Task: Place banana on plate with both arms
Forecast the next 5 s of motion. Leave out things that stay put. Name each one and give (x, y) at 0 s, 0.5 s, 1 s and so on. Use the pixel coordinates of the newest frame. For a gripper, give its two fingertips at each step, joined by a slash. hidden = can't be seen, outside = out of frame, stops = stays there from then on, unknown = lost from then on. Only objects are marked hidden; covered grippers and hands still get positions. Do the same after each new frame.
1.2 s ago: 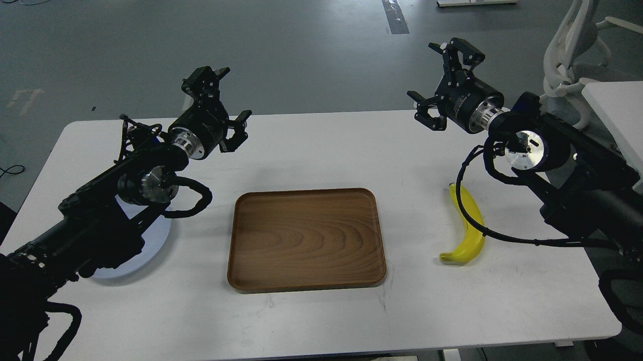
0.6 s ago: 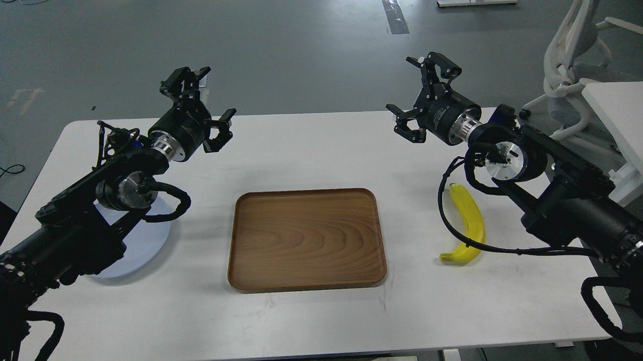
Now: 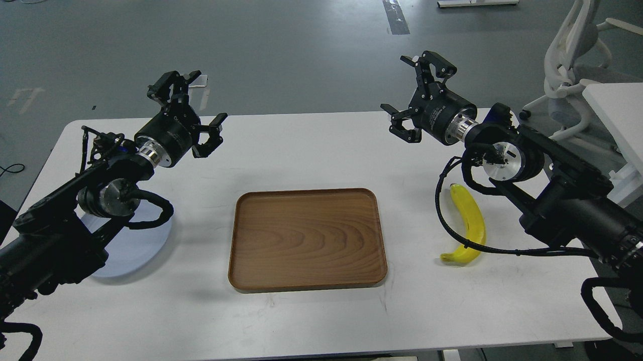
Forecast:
pale blue plate: (122, 235) (122, 235) (122, 235) (122, 235) (122, 235) (122, 235) (122, 235) (123, 232) (165, 230) (287, 238) (310, 240)
robot's left gripper: (194, 71)/(221, 109) (193, 73)/(219, 110) (192, 71)/(218, 109) (199, 71)/(222, 109) (171, 136)/(137, 132) (93, 204)/(53, 201) (88, 224)/(64, 225) (79, 233)/(79, 233) (110, 184)/(110, 184) (266, 198)/(266, 198) (292, 205)/(292, 205)
robot's right gripper: (406, 56)/(386, 100) (406, 57)/(386, 100) (404, 58)/(384, 101) (399, 63)/(380, 106) (403, 63)/(384, 106) (404, 66)/(385, 109) (405, 67)/(387, 109) (405, 68)/(387, 111) (413, 62)/(394, 105) (437, 54)/(416, 98) (446, 51)/(424, 94)

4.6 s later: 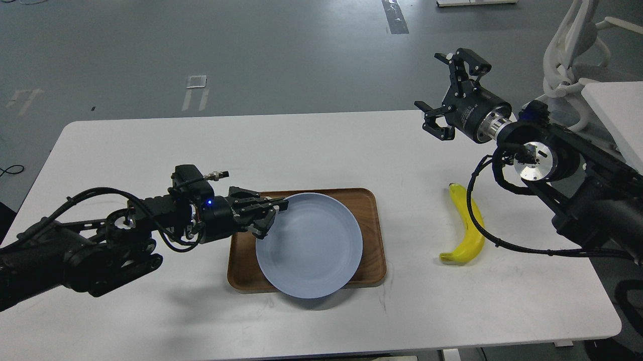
pale blue plate: (309, 246) (311, 238) (311, 232) stops
yellow banana: (469, 227) (469, 227) (469, 227) (469, 227) (469, 227) (469, 227) (469, 227) (421, 215) (371, 202) (335, 201) (323, 213)
robot's left gripper: (292, 206)/(292, 206) (290, 202)/(290, 202) (304, 165)/(277, 156) (209, 3)/(227, 49) (172, 12)/(199, 57) (158, 3)/(188, 48) (156, 1)/(187, 46) (155, 5)/(185, 50) (153, 5)/(184, 50) outside/(163, 43) outside/(156, 42)
robot's right gripper: (441, 54)/(421, 97) (445, 51)/(424, 95) (441, 54)/(421, 97) (469, 163)/(501, 166) (489, 209)/(522, 204) (482, 219)/(513, 217) (460, 221)/(480, 222) (469, 210)/(469, 210) (383, 173)/(383, 173) (336, 201)/(336, 201) (319, 217)/(344, 195)

